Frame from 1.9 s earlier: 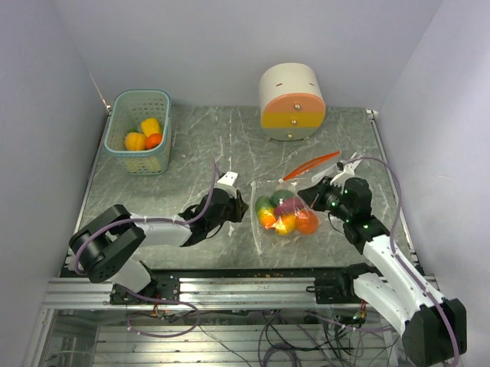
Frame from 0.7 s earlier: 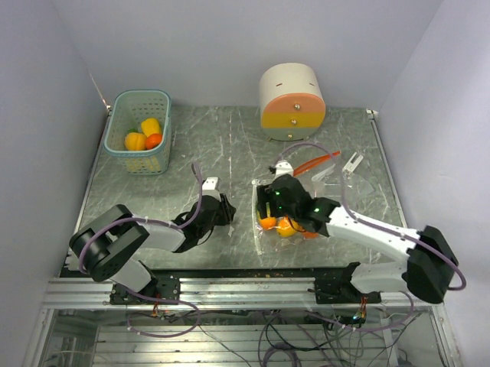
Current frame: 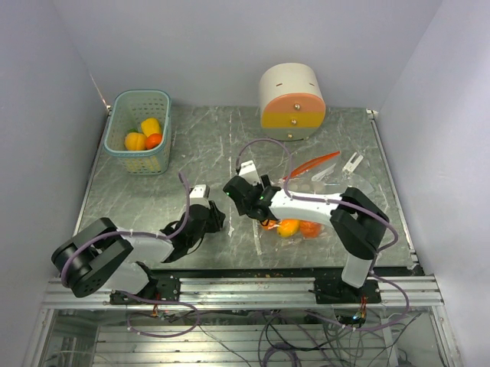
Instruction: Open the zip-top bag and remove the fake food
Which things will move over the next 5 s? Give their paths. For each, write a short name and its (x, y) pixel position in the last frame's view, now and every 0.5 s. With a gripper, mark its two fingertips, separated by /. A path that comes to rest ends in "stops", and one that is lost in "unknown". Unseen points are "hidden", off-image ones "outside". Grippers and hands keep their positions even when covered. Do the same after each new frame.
green and orange toy mango: (266, 213) (266, 220) (264, 222) (266, 226) (270, 231) (274, 235) (275, 238) (274, 238) stops
oblong yellow-orange toy fruit: (289, 225) (288, 226) (287, 227) (288, 229) (292, 232) (296, 235) (293, 233) (293, 233) (293, 234) hidden hidden
robot's left gripper: (217, 214)/(223, 214) (220, 216)/(226, 216) (238, 213)/(246, 214) (246, 220)/(254, 220) (259, 231)/(267, 232) (260, 228)/(272, 229) (263, 228)/(275, 229) (258, 226)/(269, 227) (249, 227)/(260, 228) (234, 226)/(244, 227) (243, 219)/(252, 221)
robot's right gripper: (246, 204)/(266, 197) (258, 201)/(261, 200) (259, 202)/(261, 202) (266, 208)/(267, 208) (270, 212)/(271, 212) (270, 213)/(271, 213) (262, 212)/(263, 212) (261, 211)/(273, 208) (257, 217)/(274, 213) (256, 224)/(271, 220) (268, 220)/(269, 220)

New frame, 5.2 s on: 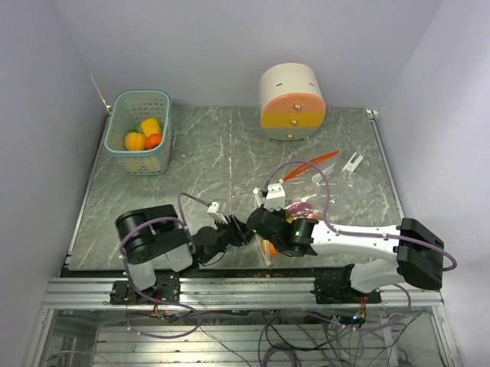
green and orange toy mango: (270, 240) (270, 241) (270, 241) (275, 242) (280, 243) (281, 243) (283, 241) (282, 242) (280, 242) (278, 239) (274, 239)
oblong yellow-orange toy fruit: (292, 231) (292, 231) (293, 230) (296, 229) (299, 227) (299, 226) (299, 226) (299, 225) (298, 223) stops
round toy orange: (310, 225) (309, 226) (309, 226) (313, 224) (318, 223) stops
purple toy sweet potato: (299, 209) (299, 209) (299, 209) (300, 208) (300, 206) (300, 206) (299, 203) (297, 202) (295, 199) stops
robot's left gripper: (253, 225)/(259, 226) (254, 231)/(260, 231) (258, 229)/(259, 229) (271, 230)/(273, 230) (269, 237)/(278, 239) (270, 236)/(281, 238) (271, 236)/(282, 237) (272, 235)/(283, 237) (273, 233)/(284, 235) (274, 232)/(288, 235) (273, 234)/(283, 236)
robot's right gripper: (265, 220)/(266, 220) (263, 221)/(265, 221) (264, 220)/(266, 220) (265, 220)/(266, 220) (265, 220)/(266, 220) (262, 217)/(279, 214) (293, 231)/(294, 231) (290, 237)/(291, 237) (290, 233)/(292, 233) (287, 228)/(288, 228) (287, 228)/(288, 228)

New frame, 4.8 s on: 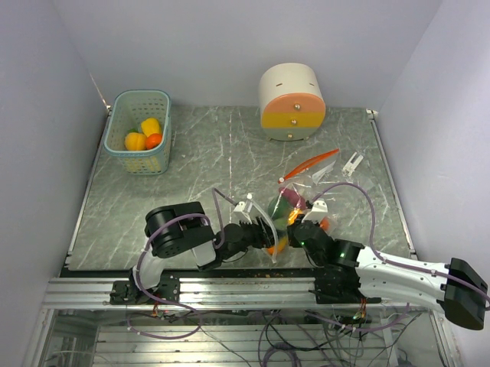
green and orange toy mango: (277, 239) (267, 239) (226, 207) (181, 149) (143, 133) hidden (143, 142) stops
robot's left gripper: (274, 233)/(285, 235) (264, 234)/(276, 236) (217, 202)/(235, 202) (165, 142)/(184, 135) (136, 128)/(151, 117) (148, 128)/(169, 116) (221, 198)/(240, 198) (248, 218)/(257, 219) (256, 225)/(265, 226) (265, 227)/(273, 229) (264, 231)/(275, 232)
robot's right gripper: (287, 227)/(288, 227) (291, 229)/(292, 229) (288, 228)/(289, 228) (281, 228)/(282, 228) (282, 230)/(283, 230) (279, 228)/(280, 228) (281, 216)/(284, 216) (268, 220)/(284, 218) (277, 222)/(278, 222) (270, 223)/(271, 223) (265, 222)/(266, 222)

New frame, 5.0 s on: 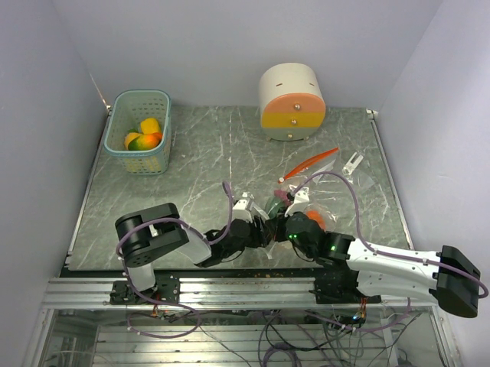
clear zip-top bag with white zipper: (295, 221) (290, 221) (288, 220) (289, 219) (290, 219) (289, 221) (285, 223) (281, 224) stops
dark green toy avocado: (276, 207) (275, 208) (276, 208) (278, 211) (277, 217) (268, 225) (256, 218) (219, 194) (177, 172) hidden hidden
oblong yellow-orange toy fruit: hidden (296, 227) (296, 227) (297, 228) (297, 232) (295, 234) (288, 238) (283, 239) stops
round toy orange: (314, 222) (313, 223) (312, 224) hidden hidden hidden (306, 234) (305, 239) stops
robot's left gripper: (264, 230)/(275, 232) (258, 227)/(269, 228) (261, 221)/(276, 222) (260, 218)/(277, 220) (261, 218)/(278, 221) (265, 223)/(278, 225) (249, 220)/(263, 223) (209, 202)/(225, 201) (139, 163)/(156, 153) (118, 127)/(133, 116) (121, 124)/(142, 109)
robot's right gripper: (265, 222)/(266, 222) (273, 206)/(283, 205) (280, 191)/(282, 191) (279, 199)/(280, 199) (275, 207)/(276, 207) (272, 206)/(273, 207) (277, 211)/(278, 211) stops

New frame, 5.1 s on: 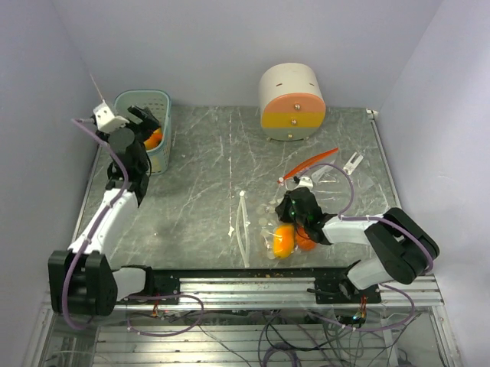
clear zip-top bag with white zipper: (279, 226) (283, 228) (283, 228) (288, 225) (297, 226) (301, 229) (300, 231) (296, 231) (289, 229) (283, 227) (276, 222)
oblong yellow-orange toy fruit: (283, 241) (286, 243) (286, 243) (289, 242) (298, 242) (302, 245) (303, 248) (300, 246) (296, 242) (291, 238) (278, 232)
round toy orange: (305, 239) (309, 243) (309, 243) (312, 244) (320, 248) (324, 249) (326, 248) (322, 243) (317, 237) (311, 231) (297, 222)
purple toy sweet potato: hidden hidden (301, 216) (306, 216) (317, 222) hidden hidden hidden hidden (290, 205) (285, 200)
robot's left gripper: (126, 124)/(147, 110) (204, 183)/(219, 182) (227, 219)/(241, 221) (243, 220)/(247, 220) (257, 227)/(259, 228) (266, 225)/(268, 225) (269, 227)/(272, 229) (258, 231)/(261, 233) stops
robot's right gripper: (276, 209)/(277, 209) (284, 205)/(285, 205) (295, 208)/(296, 209) (300, 210)/(301, 211) (306, 205)/(321, 210) (310, 211)/(320, 215) (289, 218)/(291, 219) (256, 212)/(258, 213) (270, 186)/(287, 189) (296, 208)/(303, 209) (296, 194)/(297, 194)

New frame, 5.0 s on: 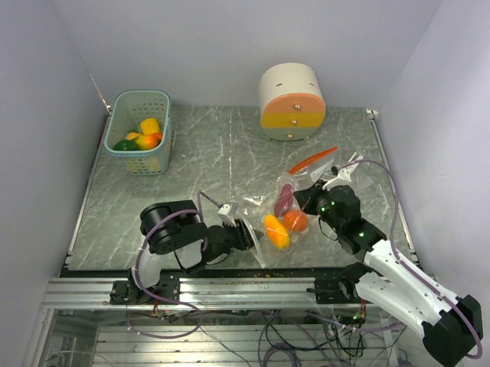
clear zip-top bag with white zipper: (276, 221) (276, 222) (279, 222) (285, 221) (286, 221) (281, 221) (279, 222) (281, 223) (282, 224) stops
oblong yellow-orange toy fruit: (276, 231) (277, 230) (276, 232) (275, 237) (271, 240) (262, 240) (253, 242) (245, 245) (238, 249) (236, 253) (234, 256)
robot's left gripper: (258, 233)/(263, 235) (257, 234)/(263, 235) (259, 231)/(270, 234) (262, 228)/(276, 233) (265, 230)/(274, 232) (254, 232)/(263, 234) (243, 209)/(247, 210) (222, 205)/(234, 206) (217, 218)/(241, 222) (222, 232)/(243, 238) (233, 238)/(243, 241)
robot's right gripper: (295, 193)/(296, 193) (290, 199)/(305, 203) (291, 217)/(292, 218) (279, 223)/(279, 224) (277, 224)/(278, 224) (285, 214)/(286, 214) stops

